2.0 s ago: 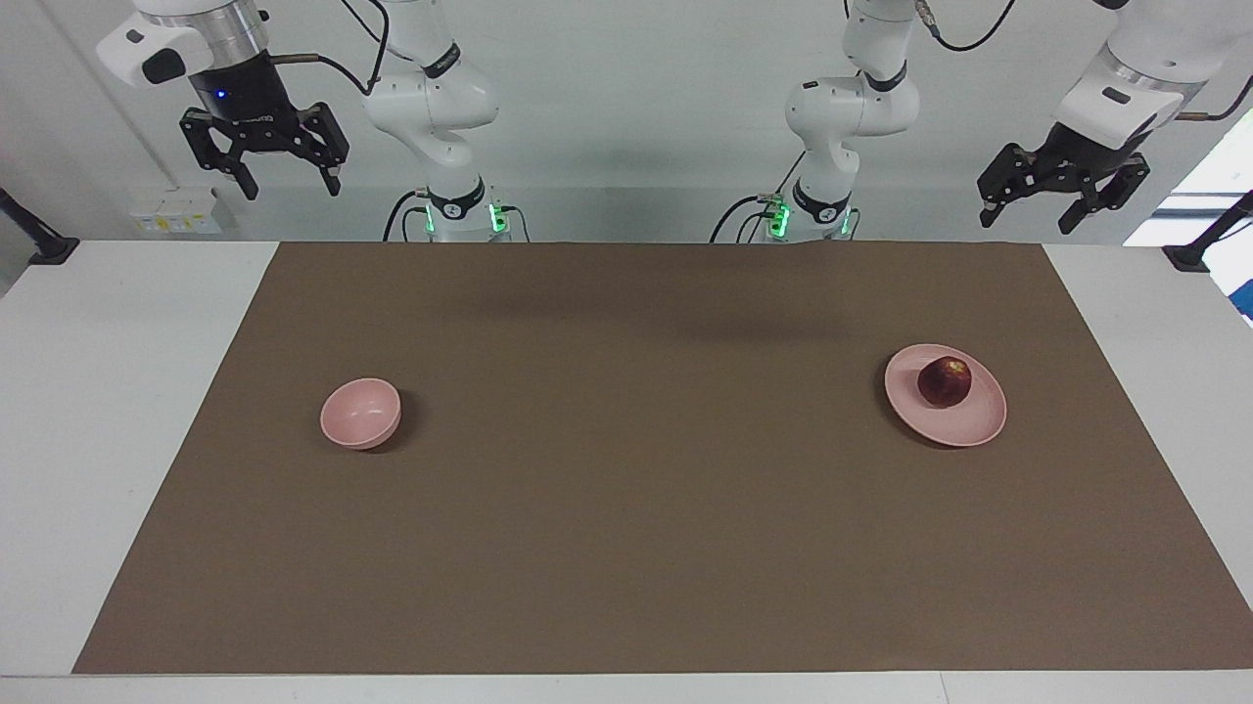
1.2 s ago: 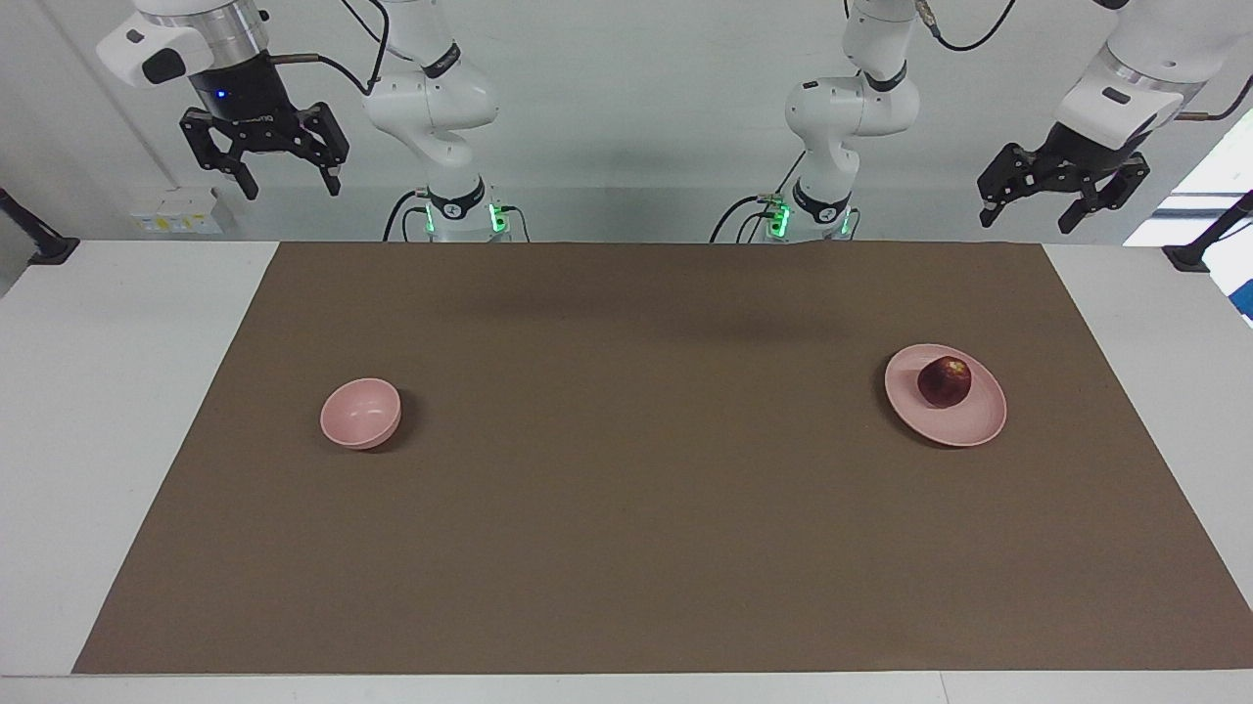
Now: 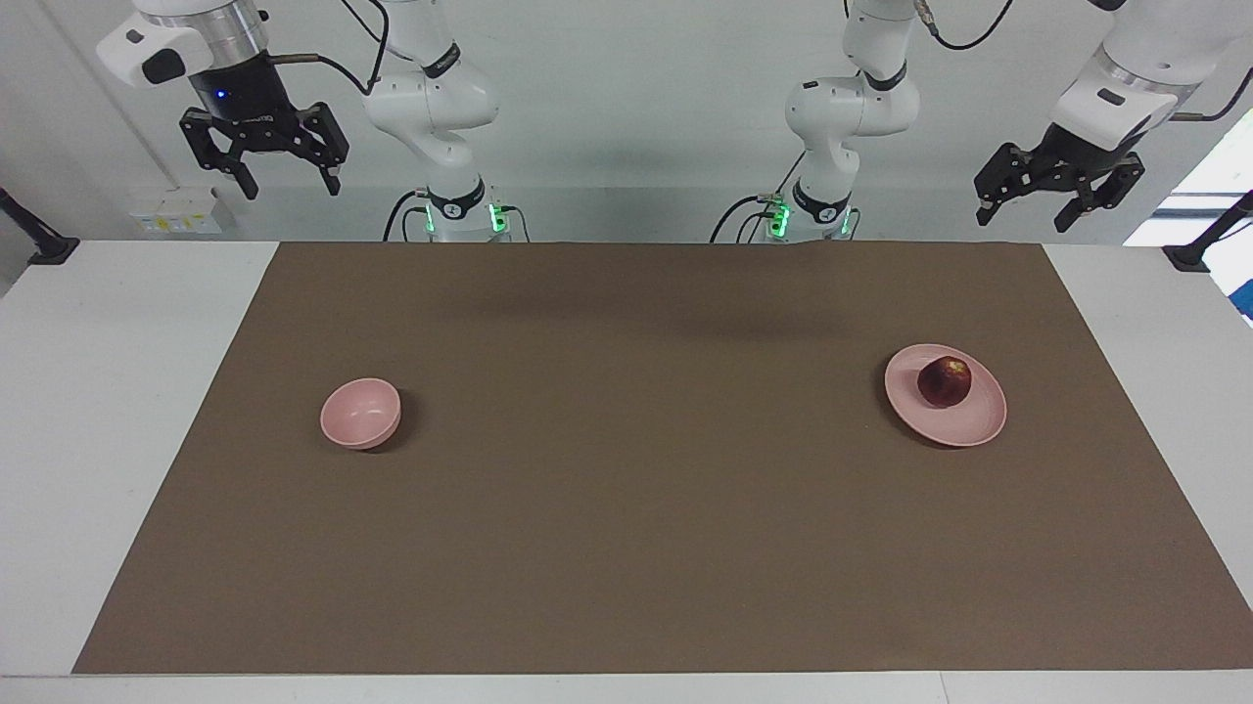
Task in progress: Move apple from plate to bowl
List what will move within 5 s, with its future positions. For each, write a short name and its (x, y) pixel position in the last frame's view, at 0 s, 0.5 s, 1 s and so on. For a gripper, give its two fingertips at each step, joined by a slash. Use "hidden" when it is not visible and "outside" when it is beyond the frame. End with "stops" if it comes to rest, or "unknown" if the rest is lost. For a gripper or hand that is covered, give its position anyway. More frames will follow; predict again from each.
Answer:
dark red apple: (944, 381) (944, 381) (944, 381) (944, 381) (944, 381) (944, 381) (947, 380) (945, 377) (871, 355) (772, 327) (680, 295)
robot's left gripper: (986, 221)/(1059, 226) (982, 233)/(1054, 237) (977, 288)/(1043, 292) (963, 334)/(1023, 337) (936, 363)/(991, 367) (932, 378)/(986, 380) (936, 376)/(974, 378) (928, 365)/(967, 367) (829, 337)/(865, 341) (738, 311)/(766, 321) (666, 283)/(685, 299)
robot's right gripper: (255, 193)/(332, 190) (256, 193)/(333, 190) (258, 194)/(334, 190) (260, 195)/(336, 191) (263, 196)/(338, 192) (263, 196)/(339, 192) (263, 196)/(339, 192) (264, 197)/(339, 193) (285, 203)/(356, 195) (369, 217)/(422, 214) (432, 225)/(468, 234)

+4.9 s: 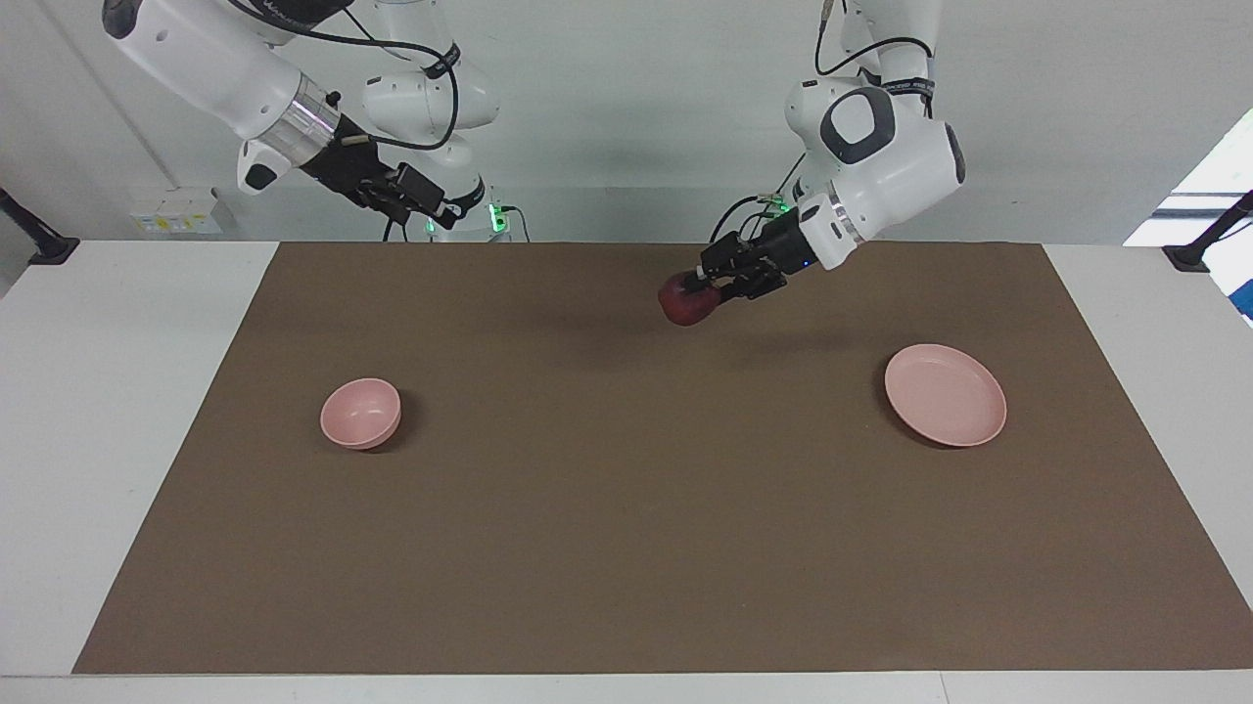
dark red apple: (687, 297) (621, 280) (601, 271) (594, 266) (595, 266) (595, 266) (595, 267) (595, 268) (573, 271) (517, 281) (475, 295)
robot's left gripper: (671, 284)/(692, 299) (619, 263)/(635, 283) (607, 253)/(622, 275) (596, 247)/(612, 270) (596, 248)/(612, 271) (596, 249)/(612, 271) (595, 250)/(612, 272) (595, 250)/(612, 272) (616, 253)/(636, 284) (629, 273)/(651, 299) (662, 299)/(696, 320)
robot's right gripper: (426, 223)/(463, 230) (478, 245)/(499, 269) (519, 258)/(537, 289) (552, 256)/(573, 286) (572, 250)/(596, 279) (580, 250)/(606, 278) (585, 256)/(606, 279) (585, 255)/(606, 279) (581, 254)/(602, 277) (523, 268)/(548, 287) (414, 304)/(449, 314)

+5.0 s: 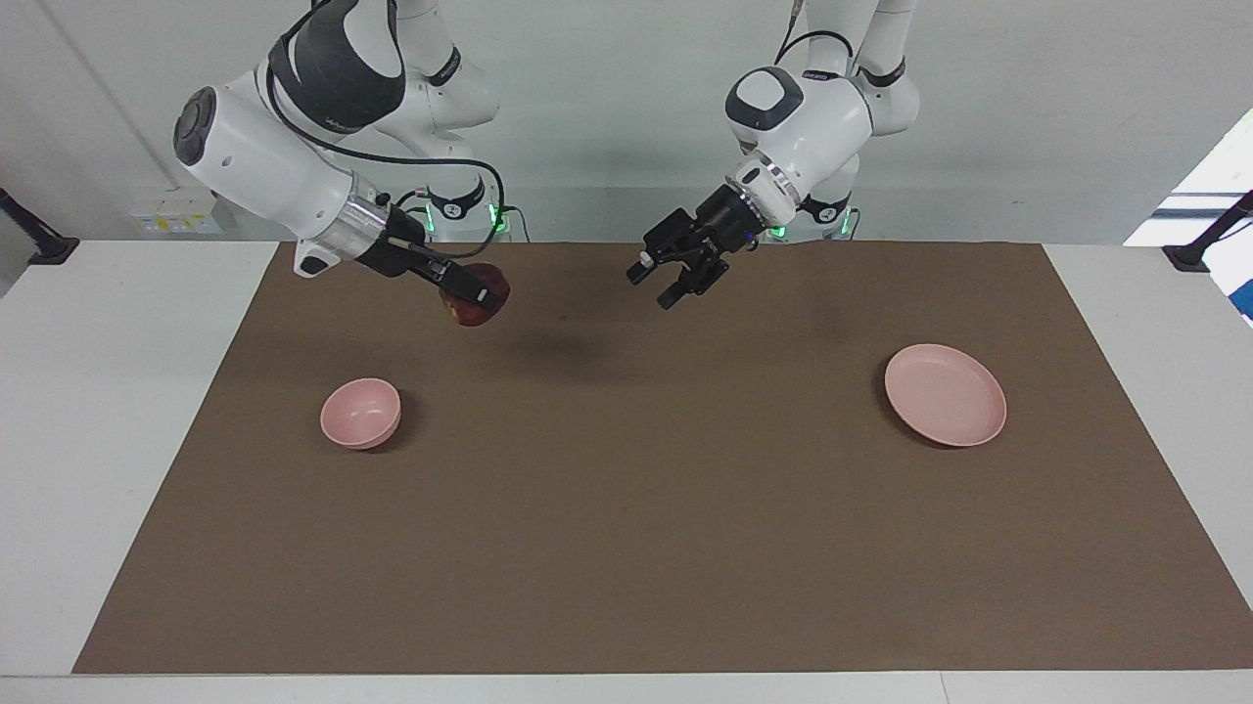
dark red apple: (474, 295) (362, 374) (352, 396) (349, 407) (352, 424) stops
robot's left gripper: (666, 301)/(700, 321) (788, 328)/(840, 336) (890, 305)/(952, 306) (945, 220)/(1015, 219) (959, 211)/(1031, 209) (965, 205)/(1036, 203) stops
robot's right gripper: (411, 305)/(447, 315) (346, 367)/(389, 369) (330, 394)/(376, 393) (329, 414)/(375, 413) (336, 422)/(381, 421) stops

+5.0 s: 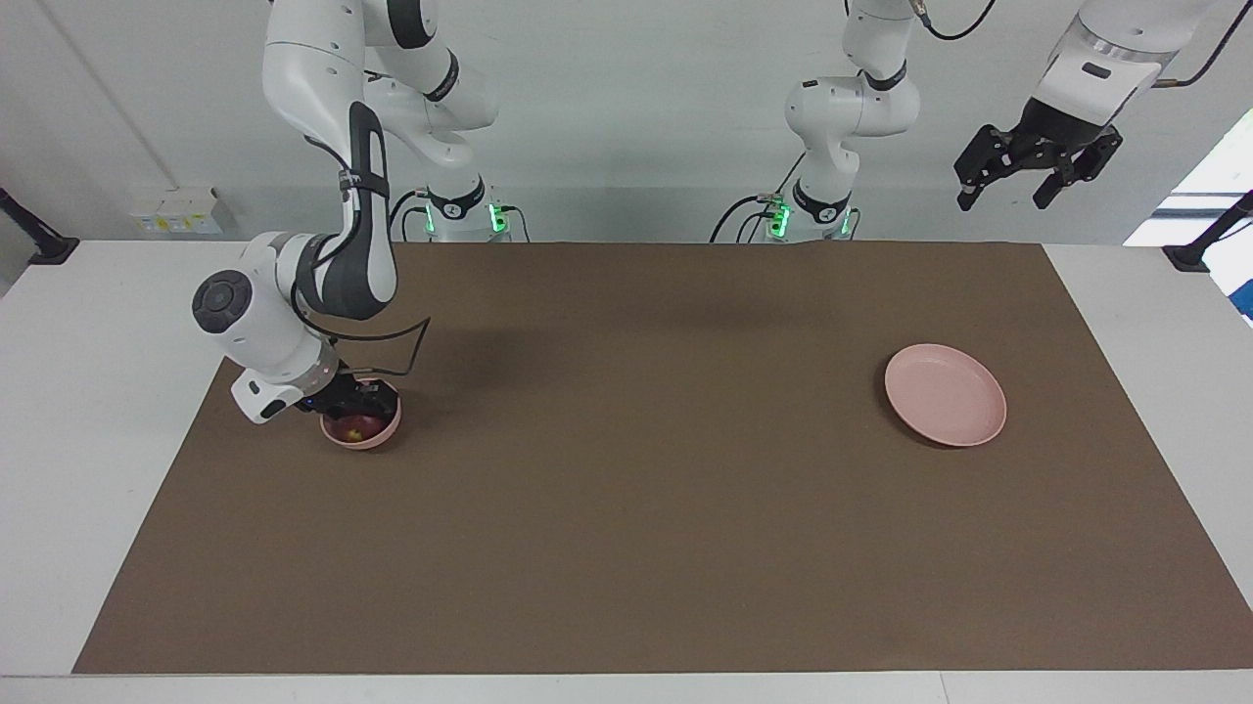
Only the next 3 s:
robot's right gripper: (337, 415)/(389, 415) (332, 415)/(386, 414) (310, 372)/(368, 374) (312, 300)/(376, 307) (276, 208)/(345, 212) (269, 190)/(339, 192) (260, 187)/(331, 188)

